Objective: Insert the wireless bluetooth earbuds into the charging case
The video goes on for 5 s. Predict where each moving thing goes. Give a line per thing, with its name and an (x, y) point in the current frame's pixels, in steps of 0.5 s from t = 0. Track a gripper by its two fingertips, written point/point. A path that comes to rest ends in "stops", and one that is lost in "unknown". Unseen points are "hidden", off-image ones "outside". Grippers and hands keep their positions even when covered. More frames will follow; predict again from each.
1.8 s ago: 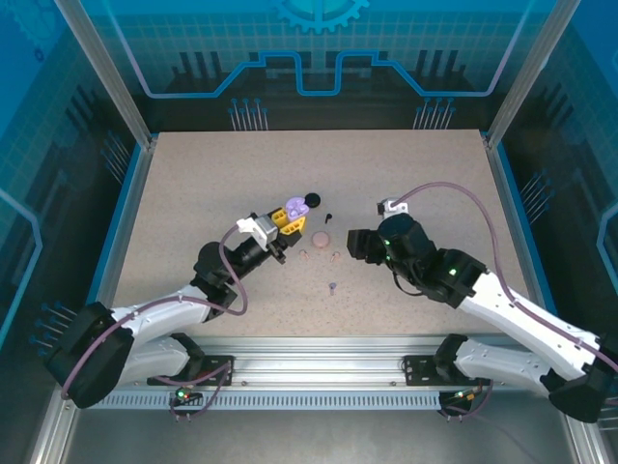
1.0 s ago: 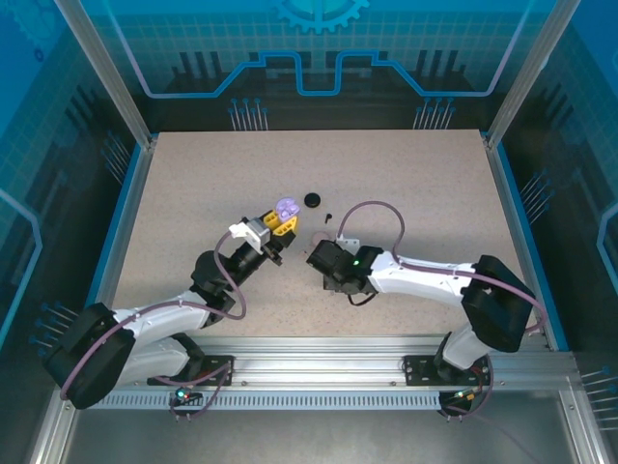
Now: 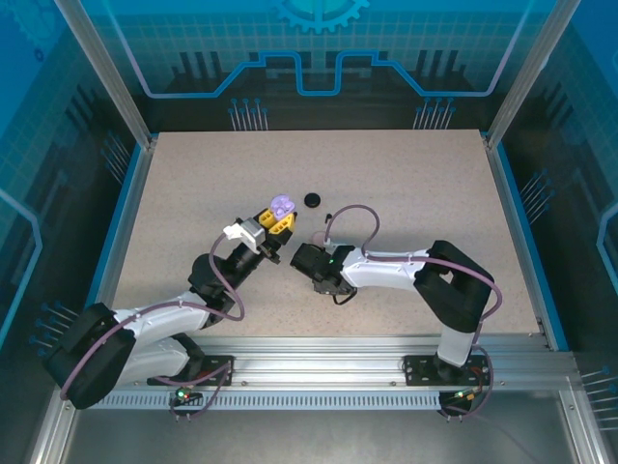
purple charging case: (282, 206) (282, 206) (282, 206) (282, 206) (282, 206) (283, 207) (288, 208) (297, 210) stops
robot's left gripper: (285, 209)/(291, 214) (285, 209)/(291, 214) (285, 209)/(291, 214) (285, 209)/(291, 214) (286, 209)/(291, 214) (286, 210)/(292, 215) (292, 213)/(297, 219) (303, 213)/(308, 219) stops
robot's right gripper: (327, 281)/(339, 282) (326, 282)/(336, 283) (326, 283)/(336, 283) (327, 284)/(336, 284) (330, 284)/(335, 284) (333, 281)/(338, 281) (338, 223)/(344, 224) (322, 186)/(327, 185) (303, 195)/(309, 193) (301, 198)/(306, 196) (305, 204)/(308, 203)

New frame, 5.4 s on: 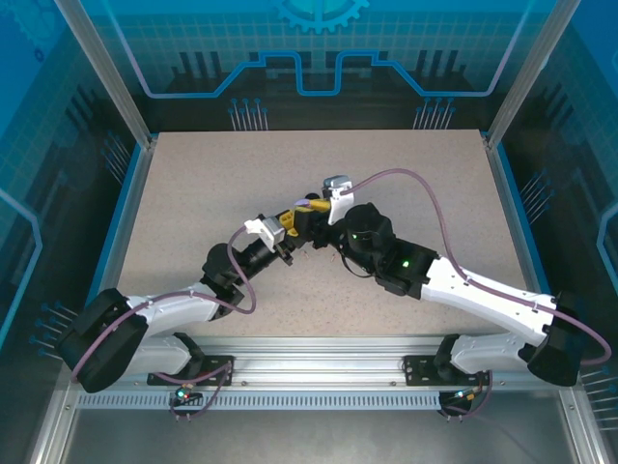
purple charging case: (303, 211) (303, 211) (307, 215) (308, 221) (300, 222) (286, 218) (259, 226) (262, 240) (264, 243) (266, 246) (267, 247)
robot's left gripper: (307, 214)/(311, 220) (306, 214)/(311, 220) (309, 218)/(314, 224) (311, 221)/(315, 227) (310, 221)/(315, 227) (286, 222)/(291, 224) (259, 233)/(264, 232) (264, 247)/(268, 245) (268, 252)/(272, 250) (261, 252)/(268, 248) (246, 238)/(255, 233)
robot's right gripper: (297, 209)/(311, 204) (314, 172)/(337, 167) (305, 181)/(317, 180) (306, 202)/(310, 201) (329, 210)/(338, 208) (334, 238)/(353, 237) (316, 249)/(336, 247) (318, 246)/(339, 244) (319, 245)/(340, 244) (319, 245)/(341, 243) (317, 238)/(342, 236)

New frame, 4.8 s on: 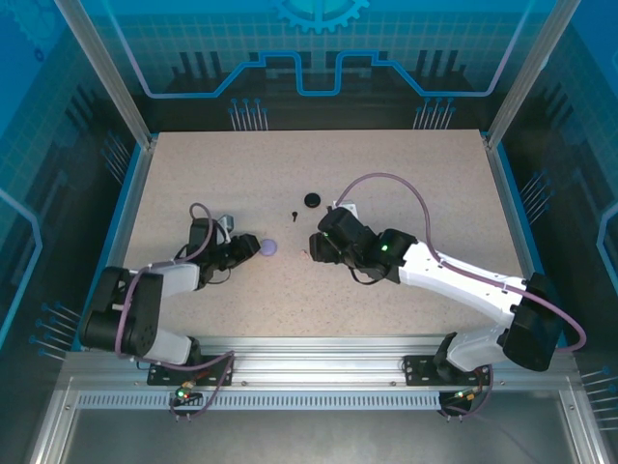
robot's left gripper: (251, 249)/(259, 244) (238, 219)/(248, 215) (242, 210)/(252, 206) (243, 207)/(254, 203) (245, 207)/(256, 203) (247, 207)/(258, 204) (256, 209)/(267, 207) (272, 227)/(283, 228) (280, 223)/(290, 227) (297, 227)/(305, 232) (304, 221)/(310, 225)
robot's right gripper: (318, 242)/(341, 240) (316, 234)/(341, 231) (310, 238)/(333, 235) (308, 239)/(329, 237) (311, 241)/(329, 239) (311, 240)/(327, 239) (316, 240)/(330, 240) (317, 218)/(331, 221) (310, 211)/(323, 219) (310, 210)/(321, 219) (304, 208)/(315, 217)

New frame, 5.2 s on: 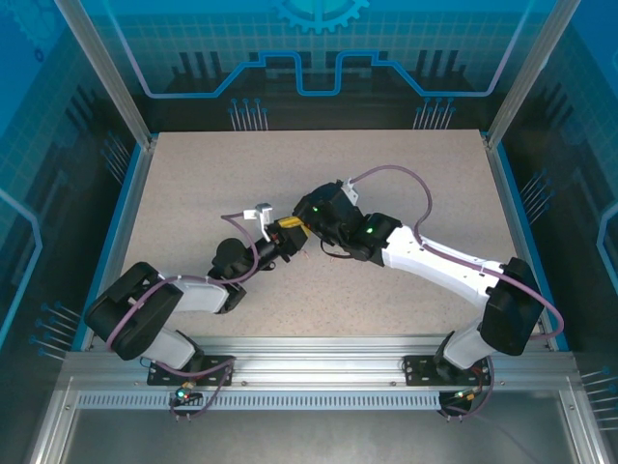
robot's right gripper: (303, 207)/(314, 217) (302, 205)/(313, 215) (302, 202)/(311, 213) (303, 201)/(312, 212) (307, 192)/(326, 211) (340, 198)/(362, 200) (315, 220)/(333, 209) (313, 221)/(330, 211) (327, 216)/(343, 210) (331, 222)/(348, 216) (313, 205)/(333, 214)

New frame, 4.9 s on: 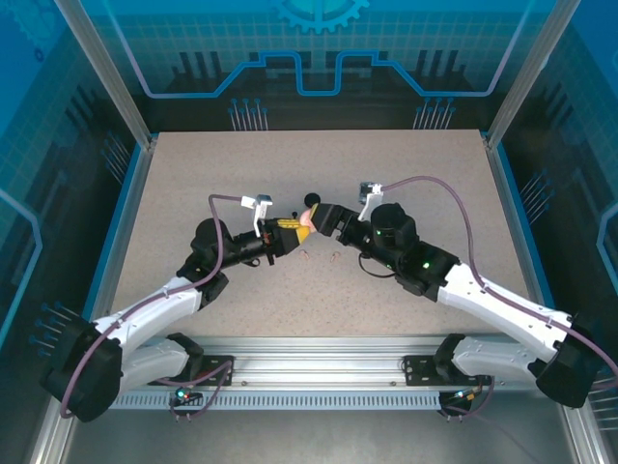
robot's right gripper: (315, 208)/(335, 215) (306, 207)/(321, 217) (308, 204)/(316, 210) (307, 202)/(314, 209) (305, 198)/(321, 212) (336, 198)/(356, 198) (316, 225)/(334, 217) (323, 218)/(338, 212) (330, 229)/(344, 225) (315, 233)/(326, 229) (327, 222)/(337, 218)

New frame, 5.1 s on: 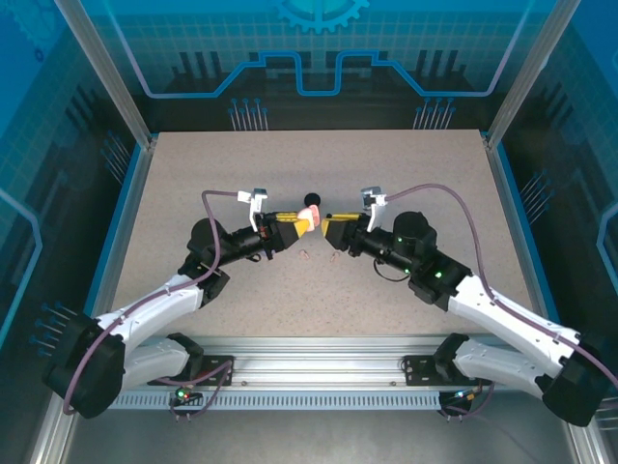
pink charging case: (309, 218) (308, 216) (307, 215) (305, 214) (313, 202) (322, 191) (320, 190) (315, 192) (311, 194) stops
robot's left gripper: (306, 219)/(307, 222) (306, 219)/(307, 222) (306, 219)/(307, 222) (303, 216)/(305, 219) (292, 206)/(300, 212) (287, 170)/(299, 182) (299, 183)/(308, 194) (303, 195)/(309, 205) (305, 197)/(310, 206) stops
robot's right gripper: (324, 221)/(333, 218) (318, 219)/(326, 216) (316, 219)/(321, 217) (314, 215)/(314, 215) (328, 199)/(328, 199) (336, 186)/(336, 186) (332, 190)/(332, 190) (325, 189)/(325, 189) (320, 191)/(321, 191) (318, 193)/(318, 193) (317, 193)/(327, 185)

